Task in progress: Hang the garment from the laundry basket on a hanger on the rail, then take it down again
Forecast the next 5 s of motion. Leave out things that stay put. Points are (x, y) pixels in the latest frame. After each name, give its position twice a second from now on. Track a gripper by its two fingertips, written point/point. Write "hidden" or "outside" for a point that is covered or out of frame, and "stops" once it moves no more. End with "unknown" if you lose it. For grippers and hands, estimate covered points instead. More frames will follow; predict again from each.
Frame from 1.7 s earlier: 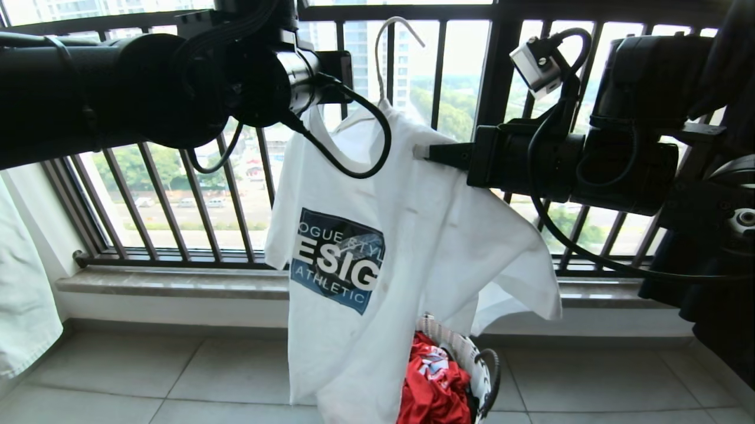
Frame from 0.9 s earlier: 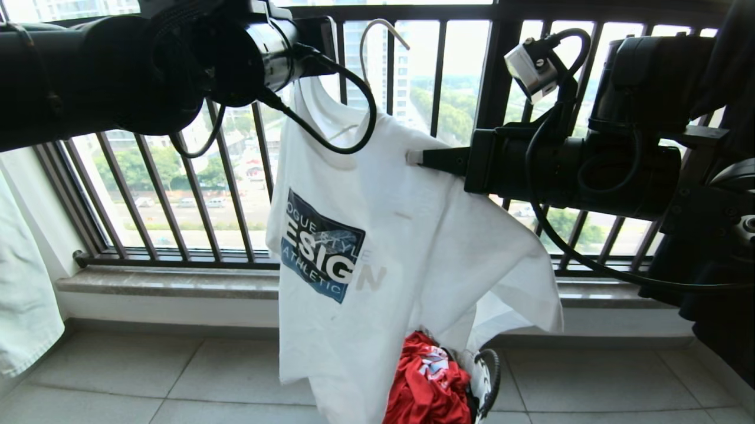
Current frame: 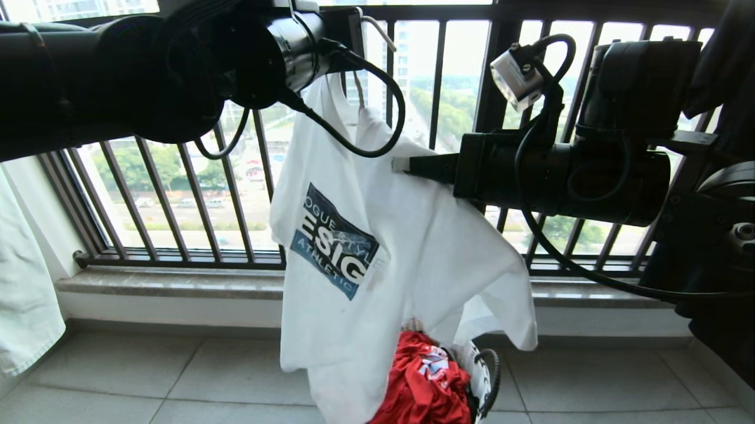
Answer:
white printed T-shirt: (382, 245) (384, 256) (386, 252) (387, 247) (392, 250) (397, 259) stops
thin wire hanger: (375, 163) (377, 165) (381, 159) (385, 153) (386, 163) (383, 179) (384, 178) stops
robot's left gripper: (337, 37)/(340, 36) (342, 66)/(346, 66) (367, 80)/(370, 80) (355, 79)/(392, 79) (318, 65)/(384, 63) (269, 50)/(351, 52) (253, 68)/(339, 73) (219, 126)/(283, 134) (240, 180)/(243, 180) (253, 203)/(279, 201) (247, 207)/(300, 201)

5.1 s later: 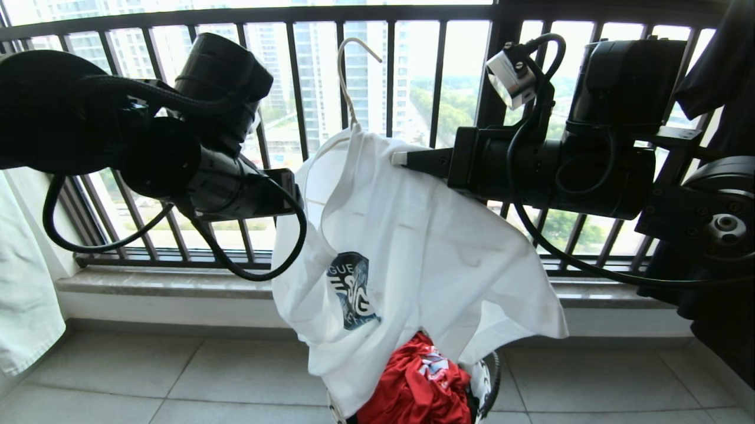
white printed T-shirt: (399, 254) (399, 254) (399, 254) (397, 252) (394, 249) (390, 246) (395, 243) (402, 240) (402, 237) (397, 235) (369, 229)
thin wire hanger: (386, 172) (386, 172) (386, 170) (385, 169) (384, 167) (383, 165) (386, 158) (391, 149) (394, 145) (390, 144) (365, 122)
robot's left gripper: (248, 208)/(303, 202) (258, 211)/(318, 206) (264, 218)/(306, 215) (271, 210)/(273, 210) (249, 155)/(251, 155) (245, 115)/(248, 115) (282, 113)/(284, 113) (287, 95)/(289, 95) (272, 90)/(275, 90) (284, 76)/(286, 76) (289, 69)/(291, 69)
robot's right gripper: (396, 162)/(398, 163) (396, 162)/(398, 163) (397, 160)/(399, 161) (398, 160)/(399, 160) (397, 162)/(399, 163) (397, 161)/(398, 162) (399, 154)/(401, 155) (406, 144)/(407, 145) (415, 137)/(416, 138) (410, 137)/(412, 139) (395, 120)/(397, 121)

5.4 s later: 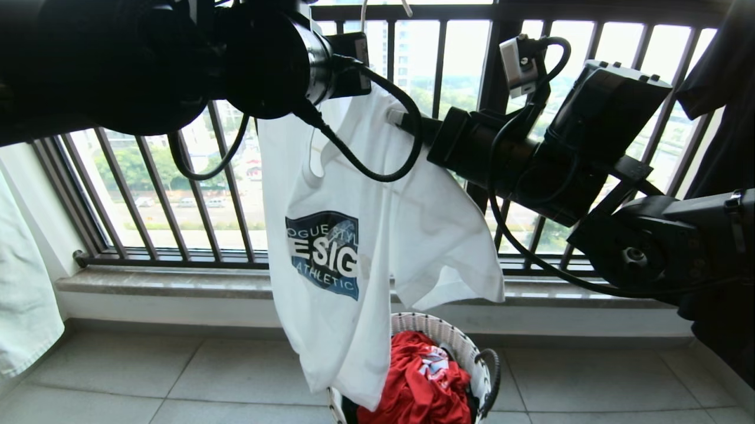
white printed T-shirt: (366, 226) (368, 226) (366, 226) (372, 232) (375, 236) (375, 237) (378, 232) (381, 229) (384, 227) (384, 227) (375, 228)
robot's left gripper: (333, 68)/(336, 67) (346, 75)/(349, 75) (335, 78)/(338, 77) (363, 74)/(366, 73) (356, 69)/(372, 66) (341, 81)/(402, 71) (333, 96)/(414, 91) (330, 101)/(424, 98) (308, 114)/(405, 114) (274, 114)/(301, 117) (248, 125)/(251, 126)

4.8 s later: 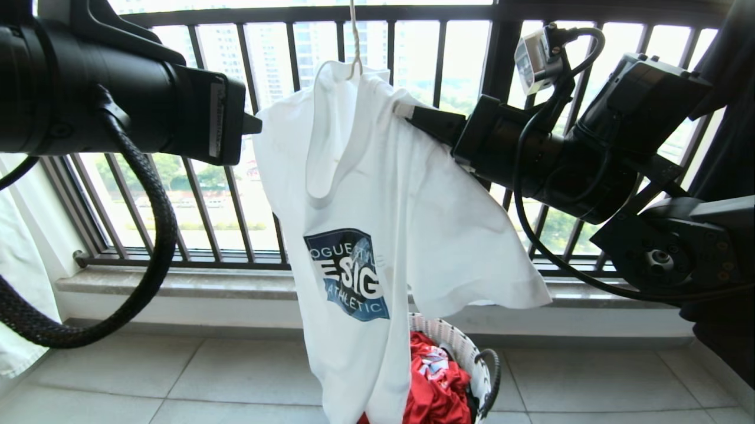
white printed T-shirt: (380, 226) (369, 232) (362, 253) (356, 273) (353, 272) (353, 273) (359, 272) (365, 269) (366, 269) stops
thin wire hanger: (363, 121) (360, 131) (352, 160) (344, 188) (345, 183) (349, 183) (354, 181) (359, 177) (360, 177) (361, 178) (365, 173)
robot's left gripper: (259, 120)/(262, 120) (222, 130)/(225, 132) (186, 135)/(189, 137) (168, 138)/(171, 140) (163, 145)/(166, 148) (175, 147)/(177, 149) (207, 148)/(241, 181) (199, 146)/(229, 189) (232, 161)/(257, 210) (257, 165)/(280, 211) (266, 175)/(287, 217)
robot's right gripper: (398, 114)/(399, 115) (400, 121)/(401, 123) (395, 139)/(395, 140) (383, 178)/(383, 179) (394, 170)/(393, 171) (401, 176)/(399, 177) (408, 167)/(407, 169) (411, 162)/(409, 164) (411, 162)/(410, 164) (414, 164)/(413, 165) (418, 159)/(417, 161)

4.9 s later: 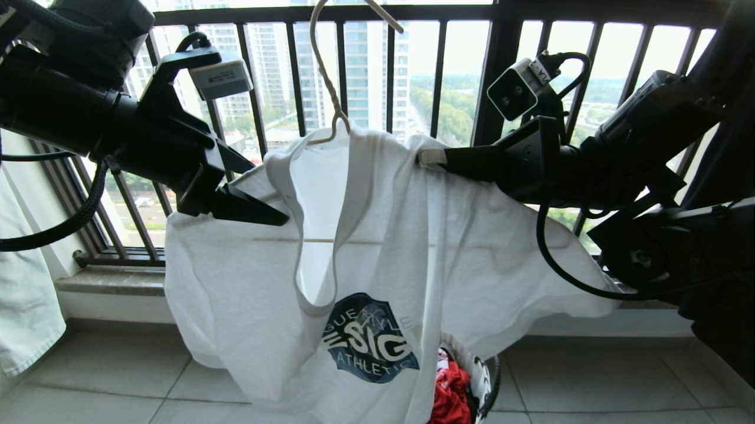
white printed T-shirt: (370, 269) (378, 265) (380, 265) (378, 268) (344, 271) (291, 276) (300, 283) (311, 280) (309, 271) (302, 271) (286, 265)
thin wire hanger: (365, 174) (370, 168) (375, 168) (375, 174) (349, 177) (309, 169) (319, 165) (318, 164) (313, 146) (308, 144) (290, 130)
robot's left gripper: (265, 174)/(287, 218) (273, 187)/(282, 206) (278, 194)/(280, 199) (278, 191)/(281, 196) (272, 181)/(274, 185) (264, 174)/(266, 178) (271, 177)/(273, 181) (266, 183)/(267, 186) (256, 163)/(258, 165) (251, 162)/(253, 164) (234, 141)/(235, 142)
robot's right gripper: (418, 160)/(416, 162) (419, 157)/(418, 159) (419, 157)/(418, 159) (431, 146)/(408, 169) (440, 132)/(409, 167) (448, 123)/(415, 162) (466, 100)/(434, 143) (486, 80)/(459, 129) (498, 70)/(479, 116) (497, 98)/(497, 100) (502, 125)/(502, 125)

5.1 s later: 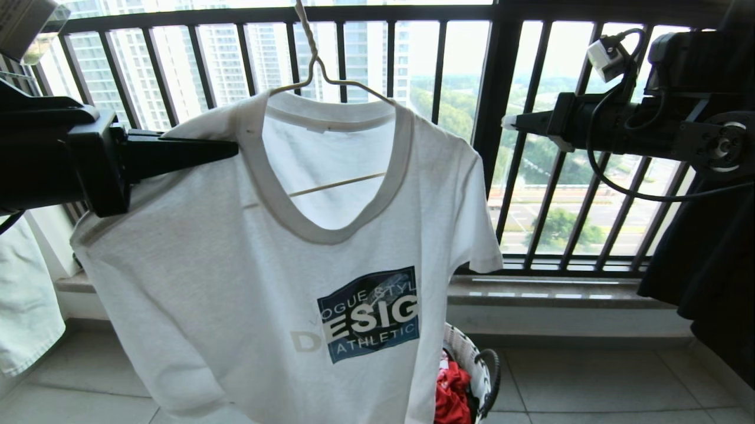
white printed T-shirt: (283, 264) (233, 259) (210, 249) (192, 245) (193, 248) (190, 246) (184, 236) (196, 259) (198, 264) (206, 269) (212, 274)
thin wire hanger: (288, 127) (239, 118) (203, 105) (187, 95) (193, 99) (191, 97) (179, 85) (200, 128) (198, 134) (207, 149) (215, 163)
robot's left gripper: (230, 141)/(231, 143) (192, 131)/(194, 131) (133, 112)/(134, 112) (132, 101)/(134, 100) (142, 107)/(144, 106) (145, 110)/(148, 109) (136, 101)/(138, 100) (140, 128)/(141, 127) (123, 133)/(123, 132) (113, 148)/(112, 148) (124, 162)/(122, 162)
robot's right gripper: (504, 125)/(504, 125) (521, 126)/(522, 126) (543, 141)/(544, 141) (563, 142)/(564, 142) (589, 137)/(591, 137) (596, 133)/(597, 132) (610, 127)/(612, 126) (623, 119)/(624, 119) (630, 114)/(631, 114) (623, 119)/(624, 119) (625, 121)/(626, 121)

